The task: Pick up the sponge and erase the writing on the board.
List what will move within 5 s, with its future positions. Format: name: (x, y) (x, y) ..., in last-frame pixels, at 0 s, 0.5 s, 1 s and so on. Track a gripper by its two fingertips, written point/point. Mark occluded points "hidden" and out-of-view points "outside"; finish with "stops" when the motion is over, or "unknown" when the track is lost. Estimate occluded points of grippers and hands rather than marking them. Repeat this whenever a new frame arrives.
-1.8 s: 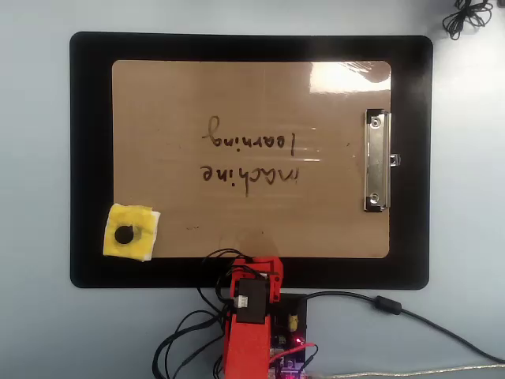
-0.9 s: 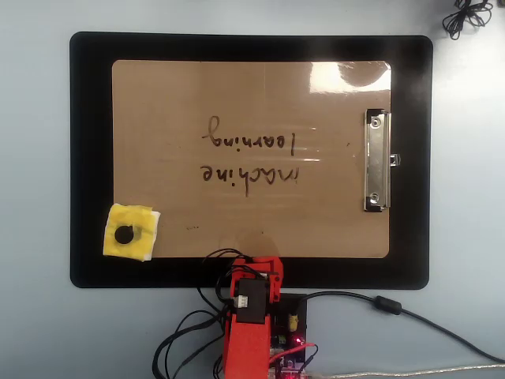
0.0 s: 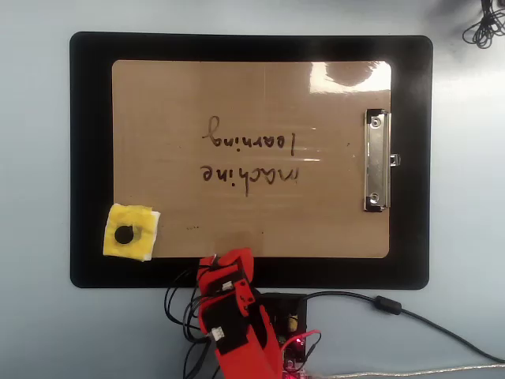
yellow sponge with black knob: (131, 232) (131, 232) (131, 232) (131, 232) (131, 232) (131, 232) (130, 230) (130, 229) (130, 229) (131, 229) (165, 230)
red robot gripper: (211, 257)/(220, 257) (151, 250)/(171, 234) (105, 244)/(132, 215) (106, 240)/(130, 211) (107, 235)/(130, 207) (114, 237)/(136, 210) (106, 235)/(128, 207) (104, 235)/(126, 207) (107, 234)/(125, 210) (112, 231)/(124, 213) (147, 227)/(161, 213)

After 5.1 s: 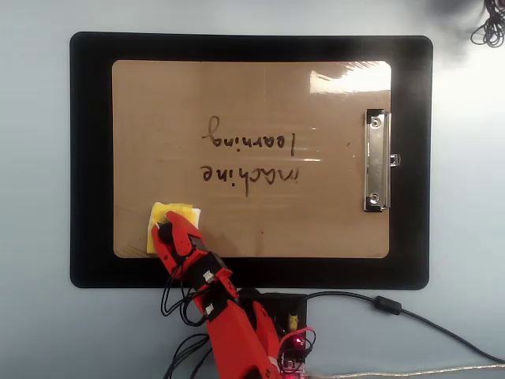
yellow sponge with black knob: (173, 230) (233, 205) (247, 186) (262, 167) (266, 202) (275, 171) (276, 181) (287, 187) (299, 181) (289, 202) (290, 175)
red robot gripper: (155, 227)/(170, 212) (220, 193)/(236, 188) (238, 171)/(253, 169) (256, 150)/(271, 150) (261, 181)/(276, 183) (270, 149)/(285, 151) (272, 158)/(287, 161) (283, 165)/(298, 168) (294, 160)/(309, 163) (284, 180)/(299, 182) (286, 154)/(301, 156)

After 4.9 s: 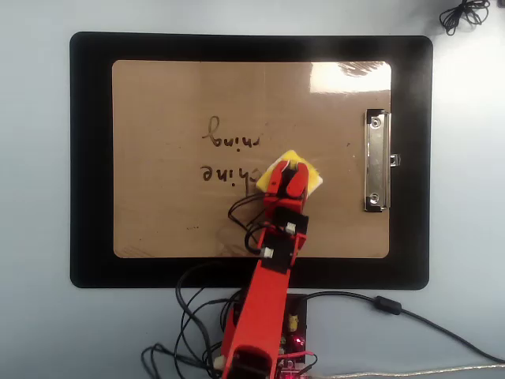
yellow sponge with black knob: (290, 182) (294, 147) (291, 175) (297, 194) (287, 190) (277, 186) (269, 179) (266, 175) (266, 167) (249, 195) (243, 200)
red robot gripper: (285, 161)/(301, 163) (289, 126)/(305, 127) (286, 155)/(301, 156) (292, 173)/(308, 175) (281, 169)/(297, 171) (271, 164)/(287, 166) (263, 158)/(279, 159) (260, 153)/(276, 154) (259, 146)/(276, 146) (242, 176)/(258, 176) (235, 182)/(252, 181)

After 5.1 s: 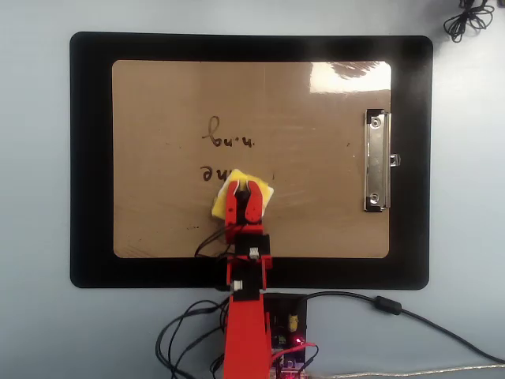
yellow sponge with black knob: (242, 200) (237, 193) (226, 178) (216, 164) (205, 173) (218, 191) (248, 211) (256, 208) (249, 190) (242, 172) (236, 150)
red robot gripper: (234, 182)/(251, 181) (227, 174)/(244, 173) (216, 159)/(232, 158) (204, 142)/(219, 140) (190, 152)/(206, 149) (203, 171)/(219, 168) (236, 191)/(251, 189) (245, 189)/(260, 187) (239, 171)/(254, 170) (232, 153)/(247, 152) (225, 130)/(241, 128)

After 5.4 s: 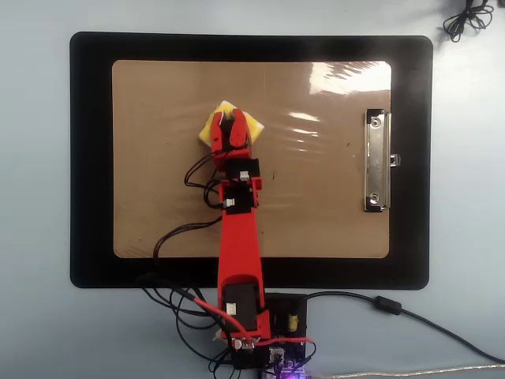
yellow sponge with black knob: (231, 132) (229, 126) (225, 122) (213, 120) (217, 121) (276, 183) (290, 182) (264, 190) (206, 209) (158, 225) (136, 226)
red robot gripper: (219, 112)/(236, 110) (217, 106)/(234, 104) (213, 102)/(229, 100) (199, 101)/(216, 97) (202, 101)/(219, 98) (267, 163)/(282, 162) (282, 159)/(297, 159) (255, 169)/(270, 168) (196, 188)/(212, 186) (147, 206)/(164, 203) (123, 207)/(141, 204)

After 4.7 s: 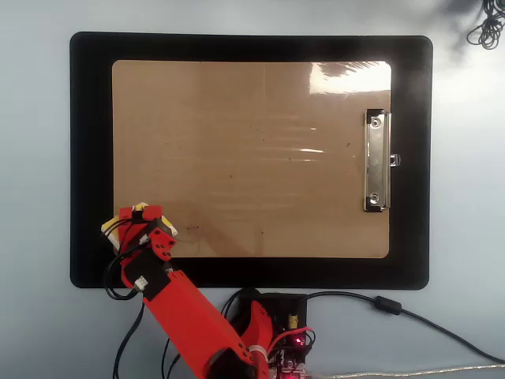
yellow sponge with black knob: (139, 231) (133, 222) (128, 214) (139, 220) (147, 225) stops
red robot gripper: (128, 212)/(145, 209) (120, 204)/(138, 200) (113, 196)/(130, 191) (122, 203)/(139, 197) (129, 208)/(147, 200) (124, 208)/(153, 195) (132, 209)/(170, 196) (149, 210)/(190, 199) (181, 225)/(215, 217) (221, 251)/(241, 245) (253, 271)/(263, 268)

